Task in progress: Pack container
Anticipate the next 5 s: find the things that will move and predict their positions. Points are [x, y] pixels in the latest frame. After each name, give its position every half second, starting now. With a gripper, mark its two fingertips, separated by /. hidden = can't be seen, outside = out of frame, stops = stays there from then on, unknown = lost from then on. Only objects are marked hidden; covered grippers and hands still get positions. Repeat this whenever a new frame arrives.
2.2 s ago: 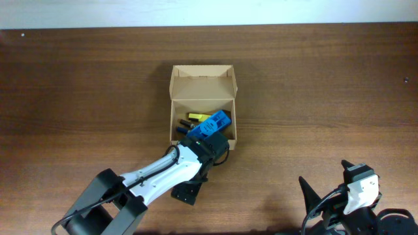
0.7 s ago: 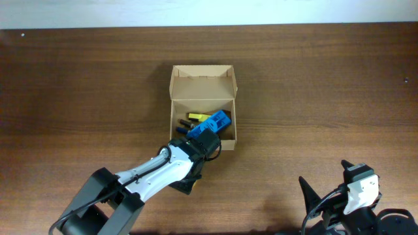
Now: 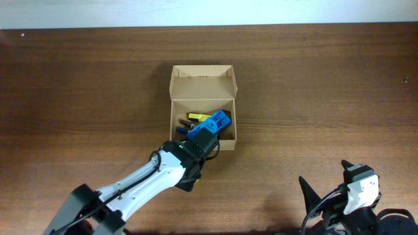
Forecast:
yellow tape roll: [191, 178] [193, 169] hidden hidden hidden hidden [184, 129] stops
robot's left gripper: [185, 183]/[192, 168] [185, 175]/[192, 159] [185, 141]/[195, 126] [186, 131]/[195, 117] [185, 130]/[194, 117] [184, 133]/[198, 113] [168, 99]/[202, 87] [139, 85]/[179, 94] [136, 93]/[176, 103] [119, 88]/[159, 91] [128, 83]/[128, 83]
robot's right gripper: [301, 177]/[340, 162] [301, 177]/[340, 162] [301, 177]/[340, 162] [301, 177]/[340, 162] [301, 177]/[340, 162] [301, 177]/[340, 162] [301, 177]/[340, 162] [301, 177]/[340, 162] [299, 178]/[338, 162] [278, 119]/[320, 111] [271, 78]/[272, 77]

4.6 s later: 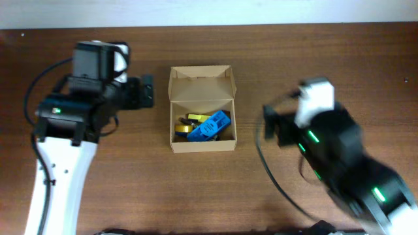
yellow tape roll: [184, 129] [184, 129] [184, 129] [184, 129] [184, 125] [181, 123] [176, 121] hidden hidden hidden hidden
cardboard box with hinged lid: [202, 110] [202, 110] [202, 110] [202, 110] [202, 103] [200, 100] [195, 110] [191, 124] stops
blue plastic block: [209, 127] [209, 127] [209, 127] [209, 127] [209, 123] [206, 124] [199, 128] hidden hidden hidden hidden
robot's left gripper: [108, 87]/[148, 85] [131, 84]/[131, 84] [151, 93]/[151, 93] [171, 91]/[171, 91] [176, 85]/[176, 85] [176, 69]/[176, 69] [179, 74]/[179, 74] [161, 82]/[161, 82] [139, 88]/[139, 88] [136, 89]/[136, 89] [114, 86]/[147, 85]
robot's right gripper: [262, 101]/[303, 94] [272, 79]/[272, 79] [254, 97]/[254, 97] [237, 94]/[237, 94] [227, 85]/[227, 85] [225, 75]/[225, 75] [225, 70]/[225, 70] [187, 116]/[187, 116] [195, 132]/[195, 132] [201, 130]/[201, 130] [186, 123]/[213, 103]

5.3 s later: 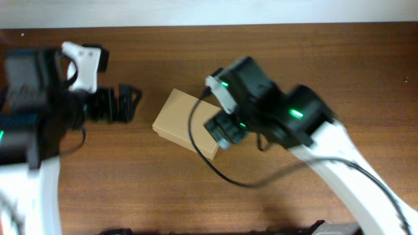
robot's left gripper: [102, 91]/[140, 95] [97, 155]/[142, 168] [119, 163]/[156, 176] [126, 165]/[161, 181] [108, 153]/[148, 166] [116, 169]/[150, 177] [106, 178]/[140, 177] stops
robot's right gripper: [211, 129]/[240, 103] [272, 180]/[303, 147] [299, 204]/[333, 172] [299, 204]/[334, 172] [299, 203]/[333, 172] [299, 203]/[334, 172] [299, 203]/[334, 172] [299, 203]/[334, 172] [301, 171]/[340, 161] [294, 172]/[328, 170] [288, 175]/[320, 172]

